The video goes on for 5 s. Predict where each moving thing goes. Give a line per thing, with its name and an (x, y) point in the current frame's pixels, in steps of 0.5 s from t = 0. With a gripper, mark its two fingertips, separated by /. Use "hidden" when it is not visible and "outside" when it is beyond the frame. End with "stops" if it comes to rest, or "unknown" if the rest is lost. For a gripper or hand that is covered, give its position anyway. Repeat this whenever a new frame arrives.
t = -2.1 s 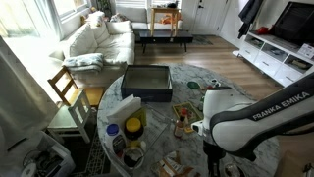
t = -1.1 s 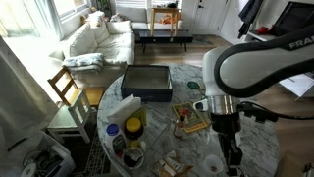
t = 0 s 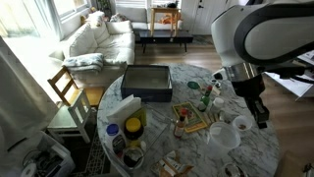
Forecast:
gripper: (261, 124)/(263, 126) (258, 127)/(259, 130) (256, 128)/(257, 131) (259, 119)/(261, 122) (256, 112)/(258, 115) (255, 111)/(257, 115) (255, 111)/(257, 115) (255, 110)/(257, 113) (249, 110)/(251, 113) (261, 108)/(264, 111) (265, 117)/(269, 121)

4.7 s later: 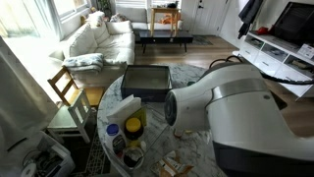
small translucent plastic cup: hidden hidden hidden hidden hidden hidden hidden hidden hidden (247, 143) (260, 158)
gripper: (263, 112)/(267, 115) (265, 119)/(268, 123) (262, 120)/(263, 124) (256, 117)/(257, 121) (255, 110)/(256, 114) (256, 108)/(257, 112) (264, 102)/(265, 106) (273, 99)/(272, 103) (275, 104)/(275, 107) (274, 109)/(273, 112) (268, 119)/(267, 121)

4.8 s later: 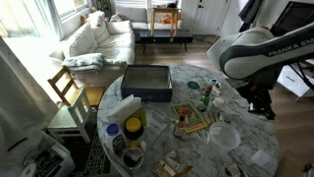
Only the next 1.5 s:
gripper: (273, 115)/(272, 118) (258, 120)/(255, 122) (252, 108)/(242, 113) (255, 92)/(242, 97)

